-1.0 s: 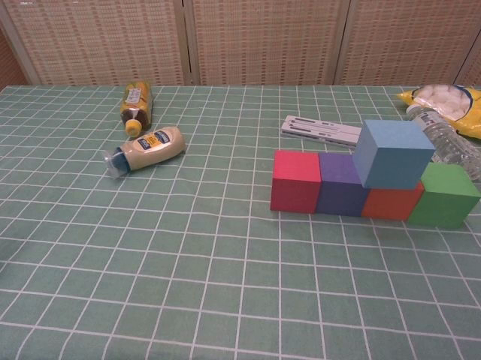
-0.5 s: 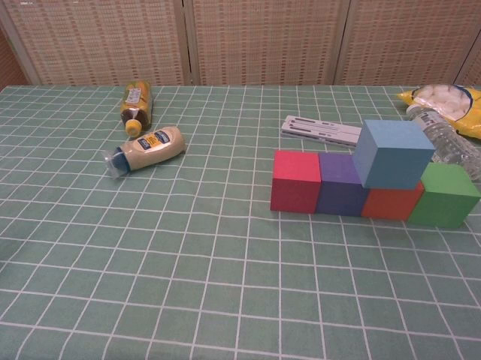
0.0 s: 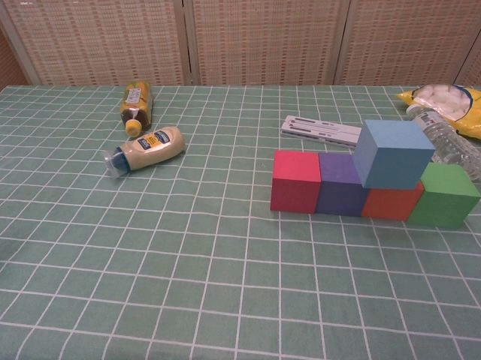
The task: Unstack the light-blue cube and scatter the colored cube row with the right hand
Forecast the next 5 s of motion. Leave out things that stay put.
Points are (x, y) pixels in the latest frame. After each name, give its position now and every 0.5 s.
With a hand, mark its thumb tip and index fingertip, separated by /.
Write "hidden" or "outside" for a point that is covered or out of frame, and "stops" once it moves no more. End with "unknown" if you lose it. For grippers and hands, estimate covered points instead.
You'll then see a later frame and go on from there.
light-blue cube: (392, 154) (392, 154) (404, 150) hidden hidden hidden hidden hidden hidden hidden hidden
green cube: (440, 194) (440, 194) (440, 194) (440, 194) (440, 194) (440, 194) (440, 194) (448, 196) (470, 195) hidden (461, 221)
right robot hand: outside (400, 177)/(377, 103) (396, 170)/(379, 109) outside outside outside (446, 214)/(421, 146) (437, 212)/(419, 162) (464, 211)/(447, 160) outside (438, 212)/(410, 119)

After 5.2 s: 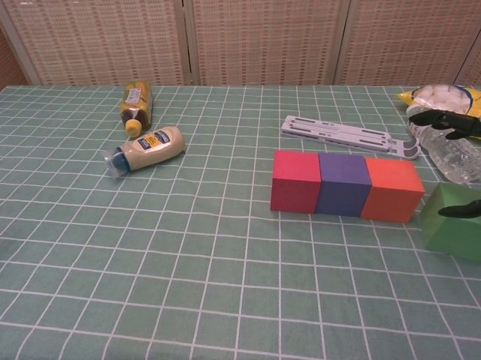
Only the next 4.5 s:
orange cube: (391, 190) (398, 186) (422, 165) (420, 154) (405, 154) (400, 153) stops
purple cube: (343, 184) (342, 184) (341, 185) (341, 185) (341, 185) (340, 185) (342, 187) (367, 204) (394, 239) (401, 249)
red cube: (295, 182) (295, 182) (294, 182) (294, 182) (294, 182) (293, 181) (290, 180) (286, 178) stops
right robot hand: (438, 212)/(410, 119) (383, 207)/(365, 155) (396, 179)/(392, 143) (405, 164)/(396, 111) (379, 193)/(357, 115) (361, 209)/(335, 135) (357, 214)/(333, 156) (388, 225)/(360, 168) (435, 255)/(382, 179) outside

